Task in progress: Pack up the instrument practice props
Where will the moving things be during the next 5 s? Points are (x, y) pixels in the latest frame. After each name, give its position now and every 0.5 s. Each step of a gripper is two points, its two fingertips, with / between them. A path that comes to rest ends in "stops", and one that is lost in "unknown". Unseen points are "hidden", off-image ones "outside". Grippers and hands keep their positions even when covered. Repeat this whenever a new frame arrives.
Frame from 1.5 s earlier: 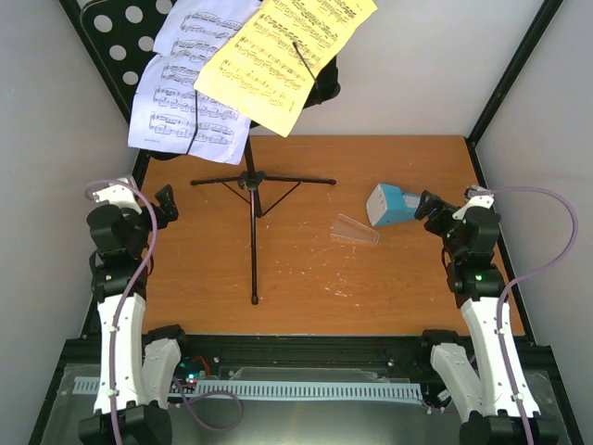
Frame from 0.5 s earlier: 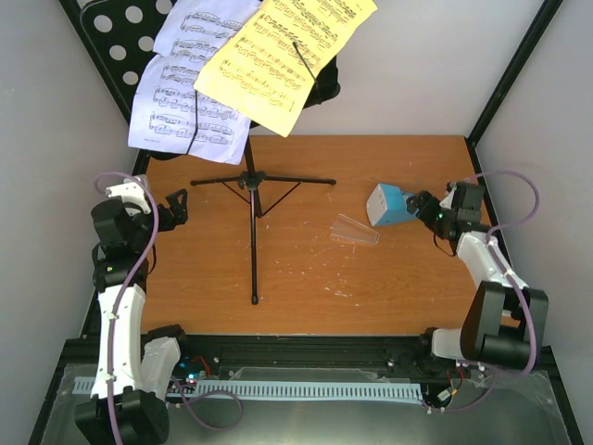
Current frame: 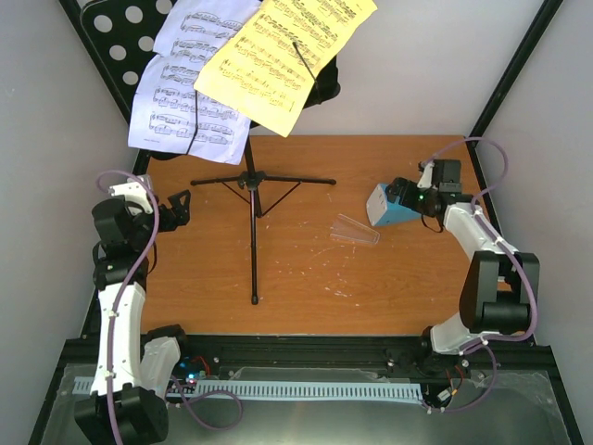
blue metronome: (393, 205) (392, 204) (391, 203) (374, 216) (347, 239) (325, 257) (313, 266) (301, 275) (295, 279) stops
robot's left gripper: (157, 197)/(188, 193) (160, 198)/(189, 193) (161, 198)/(189, 194) (161, 199)/(189, 194) (163, 199)/(192, 195) (163, 199)/(193, 195) (161, 199)/(192, 194) (159, 202)/(189, 195) (193, 207)/(220, 204) (256, 238)/(279, 240) (290, 235)/(316, 238)
robot's right gripper: (386, 190)/(414, 201) (379, 203)/(409, 207) (378, 202)/(399, 203) (383, 208)/(405, 209) (354, 216)/(376, 213) (315, 269)/(336, 258) (291, 289)/(311, 277) (277, 287)/(305, 269) (316, 239)/(348, 231) (353, 243)/(381, 248) (355, 244)/(383, 247)

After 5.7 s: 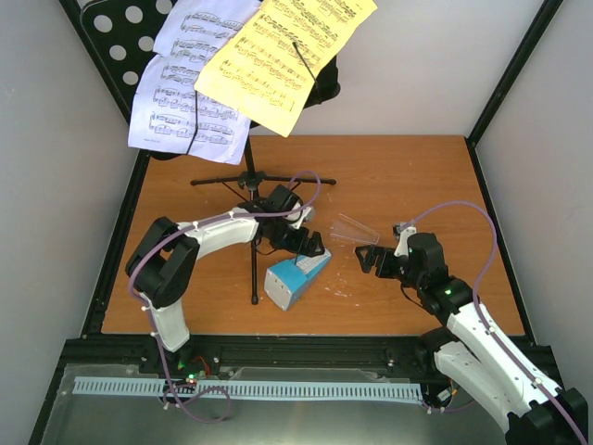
blue metronome: (295, 279) (295, 279) (295, 279) (295, 279) (296, 276) (300, 275) (304, 277) (308, 277) (311, 277) stops
robot's left gripper: (298, 247)/(324, 253) (308, 252)/(333, 261) (309, 260)/(333, 274) (308, 263)/(327, 276) (308, 255)/(325, 269) (318, 250)/(332, 266) (322, 252)/(335, 269) (319, 253)/(332, 270) (316, 238)/(335, 262) (299, 245)/(317, 261) (292, 261)/(309, 274)
robot's right gripper: (357, 249)/(385, 253) (358, 250)/(386, 254) (359, 251)/(387, 254) (359, 252)/(388, 256) (356, 250)/(382, 256) (337, 256)/(356, 257) (331, 252)/(344, 252) (324, 253)/(333, 251) (331, 252)/(339, 248) (322, 259)/(331, 249) (310, 261)/(322, 242)

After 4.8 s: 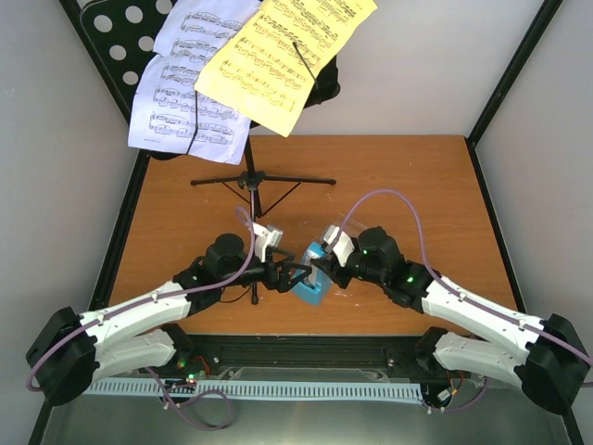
robot's left gripper: (294, 256)/(311, 269) (290, 265)/(306, 278) (291, 267)/(307, 278) (291, 249)/(310, 260) (289, 247)/(307, 258) (289, 266)/(309, 276) (292, 274)/(311, 284) (298, 281)/(316, 294) (286, 228)/(307, 241) (279, 213)/(301, 237) (274, 214)/(296, 239)
robot's right gripper: (312, 260)/(320, 248) (315, 260)/(337, 230) (344, 249)/(374, 243) (330, 267)/(352, 249) (318, 265)/(344, 244) (339, 267)/(362, 263) (331, 276)/(349, 275) (326, 255)/(346, 255) (370, 227)/(397, 234) (369, 220)/(390, 224) (361, 224)/(379, 223)

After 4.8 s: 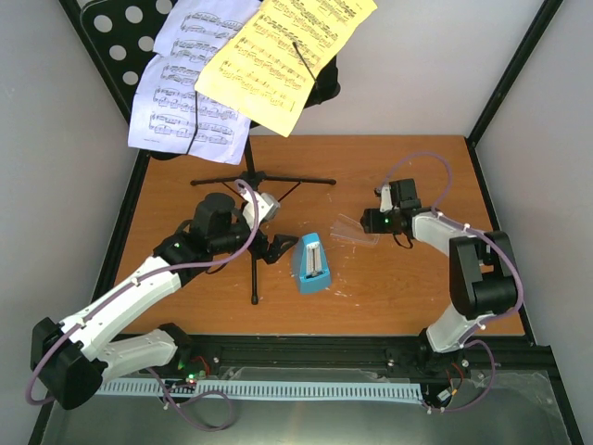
clear plastic metronome cover: (354, 231) (354, 231) (355, 232) (359, 236) (349, 231) (333, 241) (313, 278) (311, 289) stops
robot's left gripper: (274, 214)/(296, 239) (274, 214)/(297, 239) (250, 198)/(279, 221) (251, 197)/(280, 221) (272, 211)/(291, 242) (283, 214)/(293, 247) (291, 244)/(293, 264) (293, 266)/(293, 274) (297, 281)/(297, 287) stops
robot's right gripper: (361, 222)/(380, 222) (361, 228)/(376, 227) (362, 231)/(367, 230) (372, 239)/(373, 239) (366, 234)/(366, 234) (341, 248)/(342, 248) (322, 284)/(322, 284) (322, 293)/(322, 293) stops

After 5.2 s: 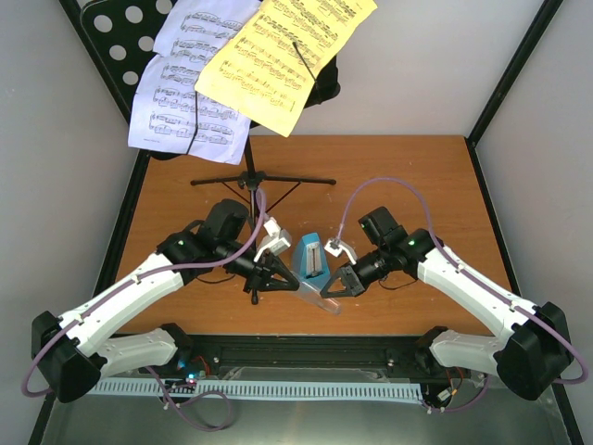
clear plastic metronome cover: (313, 291) (314, 291) (325, 263) (319, 239) (313, 220) (310, 208) (313, 207) (341, 241) (341, 267) stops
robot's left gripper: (298, 287)/(298, 288) (297, 287)/(297, 288) (303, 259)/(303, 260) (292, 221)/(292, 221) (288, 212)/(288, 212) (287, 210)/(287, 210) (288, 210)/(289, 214) (284, 254)/(295, 257) (290, 276)/(303, 279) (299, 277)/(312, 281) (297, 257)/(312, 266)
robot's right gripper: (322, 294)/(322, 294) (320, 289)/(331, 281) (338, 229)/(358, 222) (355, 211)/(365, 209) (322, 202)/(332, 196) (312, 199)/(320, 194) (315, 197)/(321, 194) (342, 230)/(354, 223) (341, 262)/(356, 254) stops

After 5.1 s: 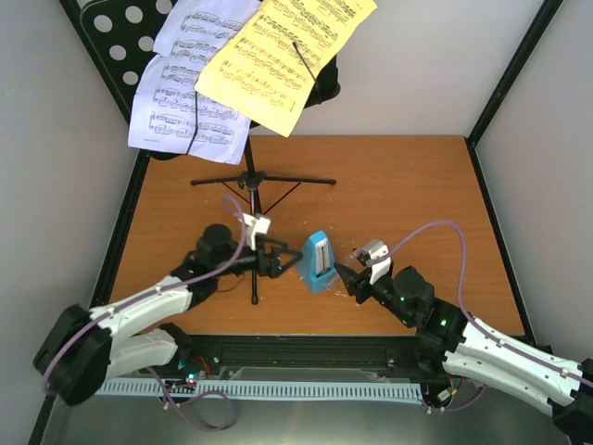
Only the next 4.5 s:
clear plastic metronome cover: (340, 268) (337, 266) (334, 264) (332, 262) (330, 262) (329, 262) (327, 260) (324, 258) (321, 256) (318, 253)
robot's left gripper: (288, 245)/(302, 255) (270, 209)/(284, 224) (261, 207)/(280, 225) stops
robot's right gripper: (337, 263)/(353, 251) (327, 263)/(343, 250) (323, 265)/(338, 252) (320, 264)/(336, 252) (319, 263)/(336, 252) (318, 262)/(335, 251) (315, 261)/(333, 249) (312, 259)/(330, 248) (308, 258)/(326, 247) (307, 256)/(324, 245)

